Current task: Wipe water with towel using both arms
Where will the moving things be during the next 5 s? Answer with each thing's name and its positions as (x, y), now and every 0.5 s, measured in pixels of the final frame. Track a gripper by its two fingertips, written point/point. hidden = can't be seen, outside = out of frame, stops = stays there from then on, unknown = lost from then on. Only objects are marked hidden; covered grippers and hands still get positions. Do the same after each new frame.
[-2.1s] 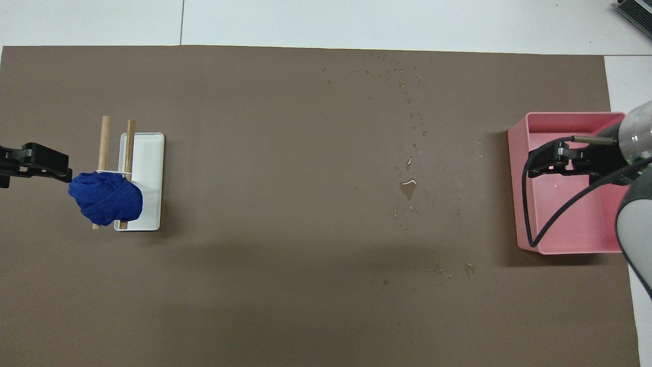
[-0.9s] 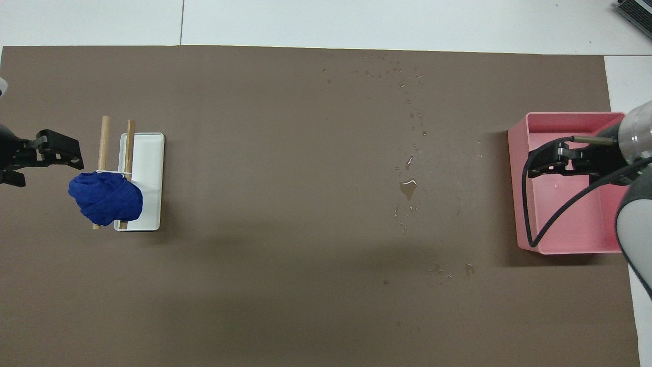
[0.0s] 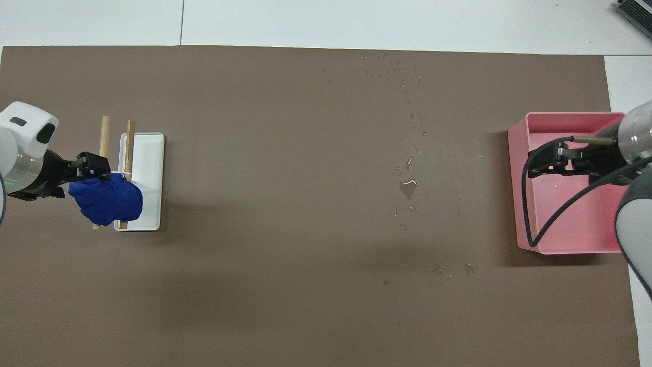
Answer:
blue towel: (105, 198) (106, 198) (108, 199) (104, 201) (154, 189) (215, 188) (283, 172) (315, 174) (345, 179) (348, 177) (350, 176)
robot's left gripper: (105, 175)/(62, 191) (111, 179)/(69, 195) (99, 188)/(90, 192) (86, 185)/(79, 188) (133, 174)/(126, 179) (195, 178)/(191, 185) (262, 167)/(260, 175) (311, 172)/(310, 181) (337, 170)/(337, 180) stops
robot's right gripper: (592, 178)/(534, 170) (592, 178)/(534, 170) (592, 178)/(534, 170) (592, 178)/(535, 170) (559, 181)/(510, 154) (458, 186)/(435, 134) (374, 191)/(367, 137) (354, 194)/(349, 141) (345, 192)/(341, 149) (343, 171)/(343, 165) (345, 165)/(345, 165)

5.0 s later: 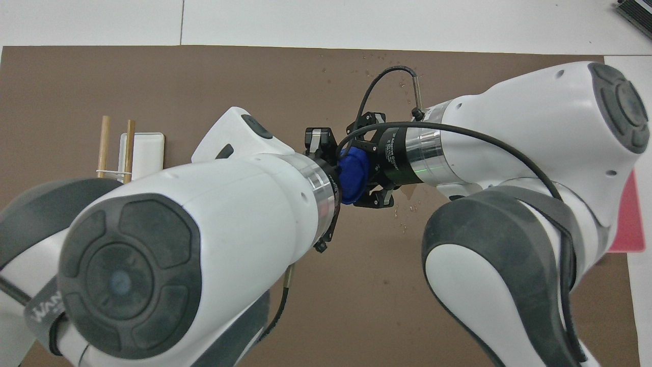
blue towel: (350, 176) (367, 168) (406, 145) (415, 121) (428, 80) (421, 95) (421, 122) (419, 160) (410, 199) (400, 232) (399, 205)
robot's left gripper: (339, 168)/(339, 177) (337, 151)/(338, 194) (286, 137)/(281, 197) (179, 127)/(159, 180) (89, 145)/(44, 184) (46, 162)/outside (34, 170)/outside (39, 176)/outside (58, 176)/outside (64, 171)/(7, 172) (64, 171)/(7, 172)
robot's right gripper: (346, 165)/(346, 165) (369, 151)/(369, 151) (413, 119)/(413, 119) (427, 72)/(427, 72) (428, 41)/(428, 41) (418, 90)/(418, 90) (426, 126)/(426, 126) (425, 172)/(425, 172) (417, 213)/(417, 213) (407, 239)/(407, 239) (396, 199)/(396, 199)

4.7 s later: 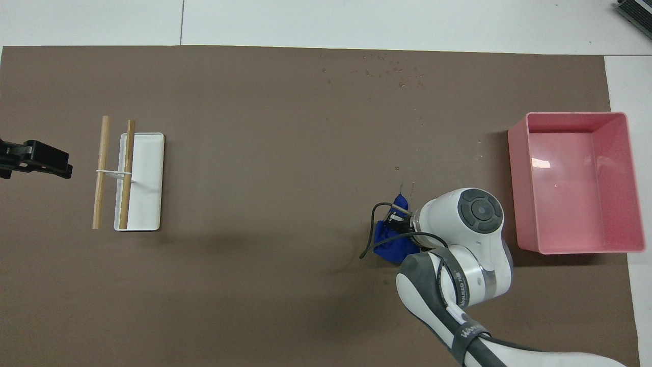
blue towel: (396, 234) (401, 188) (416, 116) (492, 110) (560, 127) (597, 170) (580, 213) (568, 218) (554, 219) stops
robot's right gripper: (401, 233)/(401, 233) (397, 177)/(397, 177) (424, 84)/(424, 84) (475, 58)/(475, 58) (593, 110)/(593, 110) (597, 184)/(597, 184) (576, 199)/(576, 199) (568, 215)/(559, 212) (591, 218)/(554, 207) (594, 207)/(549, 198) (573, 198)/(522, 189)

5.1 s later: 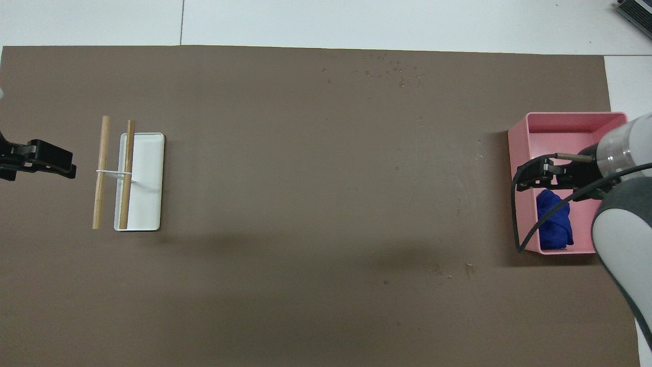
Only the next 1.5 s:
robot's right gripper: (576, 192)/(523, 183) (597, 172)/(540, 162) (603, 179)/(546, 171) (600, 185)/(544, 176)

